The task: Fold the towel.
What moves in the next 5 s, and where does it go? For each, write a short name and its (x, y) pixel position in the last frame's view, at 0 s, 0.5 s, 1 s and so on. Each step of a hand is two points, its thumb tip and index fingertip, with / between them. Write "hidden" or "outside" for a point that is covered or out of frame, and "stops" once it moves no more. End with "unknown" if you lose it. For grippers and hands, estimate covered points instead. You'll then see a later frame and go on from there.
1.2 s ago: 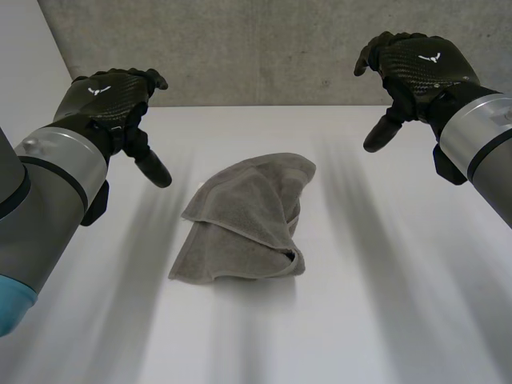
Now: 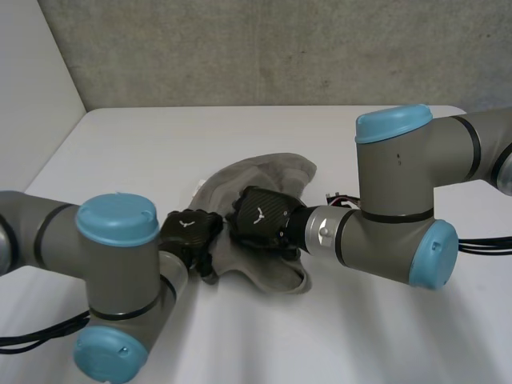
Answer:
gray towel: (250, 221) (249, 218) (247, 215) (253, 190) (270, 131) (252, 193) (250, 194) (247, 195) (255, 210) (260, 219) (260, 219)
left robot hand: (212, 279)/(219, 226) (198, 246)/(204, 202) (183, 212)/(190, 178) (164, 181)/(169, 153) (139, 154)/(141, 128) (141, 231)/(148, 205) (140, 233)/(146, 209) (139, 235)/(145, 213) (138, 237)/(144, 215) stops
right robot hand: (248, 246)/(231, 228) (269, 217)/(250, 200) (289, 188)/(268, 171) (305, 154)/(284, 134) (315, 110)/(295, 83) (336, 241)/(297, 178) (319, 214)/(289, 172) (303, 187)/(282, 166) (339, 227)/(305, 192) (327, 245)/(284, 212) (296, 230)/(269, 213)

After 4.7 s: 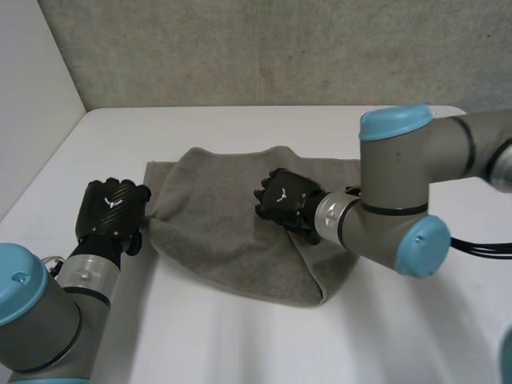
gray towel: (260, 219) (260, 219) (267, 218) (273, 216) (281, 214) (289, 212) (294, 200) (307, 170) (282, 234) (269, 206) (256, 179)
left robot hand: (139, 240)/(146, 218) (138, 240)/(144, 218) (138, 246)/(144, 225) (138, 252)/(145, 233) (140, 259)/(148, 240) (142, 263)/(154, 243) (125, 241)/(137, 218) (92, 163)/(106, 136) (103, 166)/(116, 144) (116, 183)/(126, 163) (130, 201)/(135, 182)
right robot hand: (300, 235)/(259, 211) (293, 226)/(275, 214) (341, 220)/(326, 203) (388, 213)/(376, 192) (432, 205)/(422, 182) (454, 196)/(445, 175) (464, 193)/(456, 170) outside (459, 155)/(440, 136) (424, 177)/(408, 157) (390, 198)/(375, 178)

